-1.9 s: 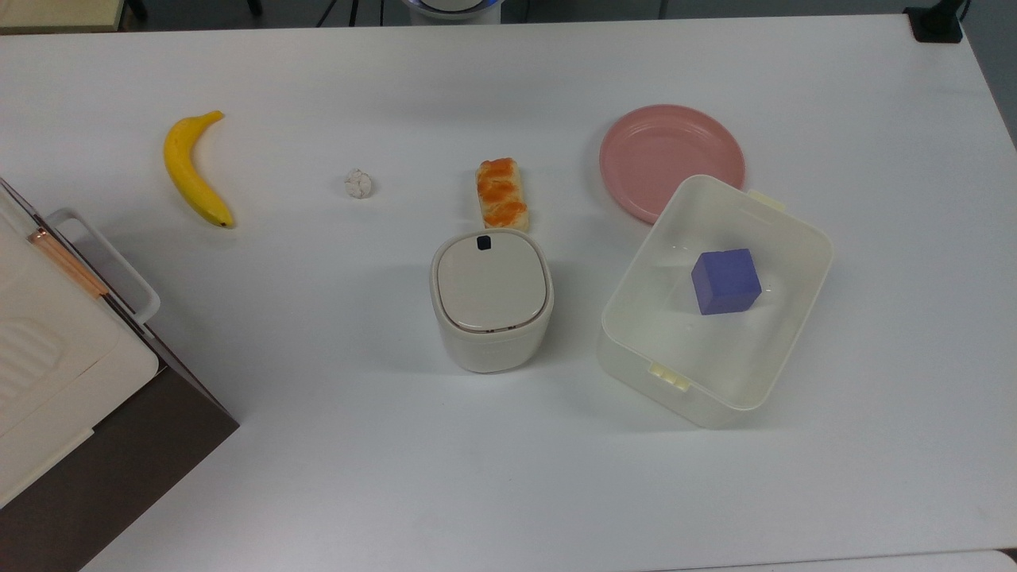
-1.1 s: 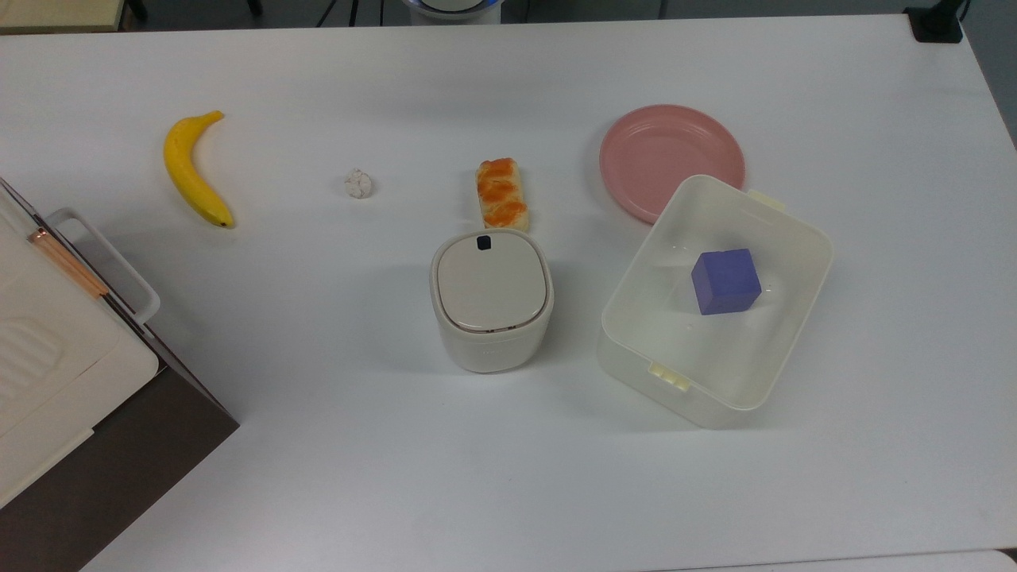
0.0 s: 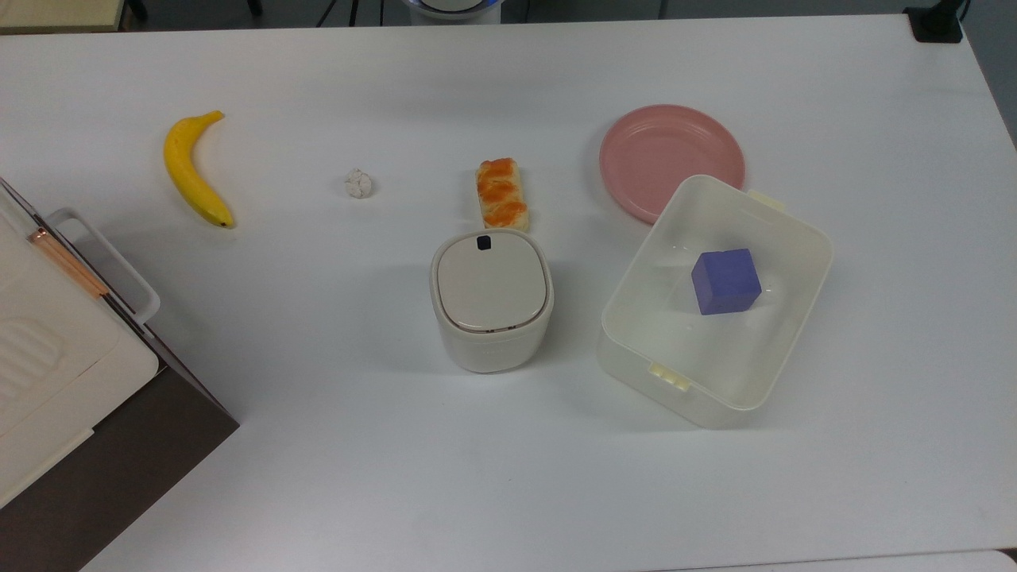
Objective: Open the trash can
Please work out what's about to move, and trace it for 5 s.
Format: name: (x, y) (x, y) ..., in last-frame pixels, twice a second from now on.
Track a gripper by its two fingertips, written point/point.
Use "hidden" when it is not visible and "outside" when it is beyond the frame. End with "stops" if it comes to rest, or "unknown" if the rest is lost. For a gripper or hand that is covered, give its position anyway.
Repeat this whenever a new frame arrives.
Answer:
black robot gripper: outside outside outside outside outside (305, 32)/(313, 33) (353, 84)/(362, 87) (421, 152)/(429, 153) (483, 217)/(491, 217) (491, 247)/(499, 248) (504, 260)/(510, 262)

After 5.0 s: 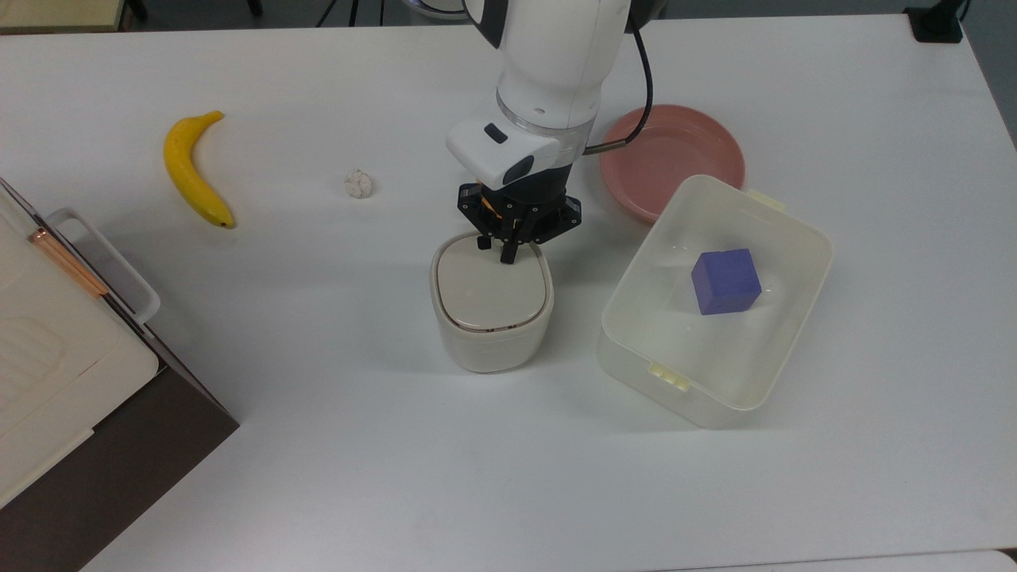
black robot gripper: (504, 261)/(510, 262) (501, 258)/(509, 260) (490, 256)/(498, 258) (472, 231)/(480, 232) (461, 212)/(469, 215) (462, 226)/(470, 229) (463, 248)/(471, 250) (461, 257)/(469, 259) stops

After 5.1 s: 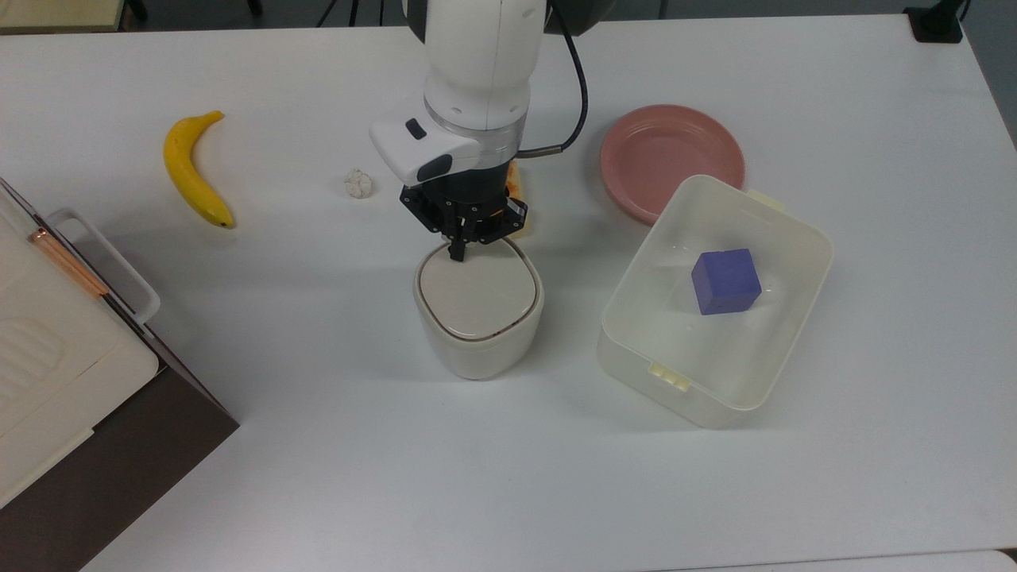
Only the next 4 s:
black robot gripper: (453, 259)/(461, 261) (435, 236)/(442, 238) (393, 169)/(402, 172) (347, 85)/(357, 89) (304, 21)/(313, 24) outside outside outside outside

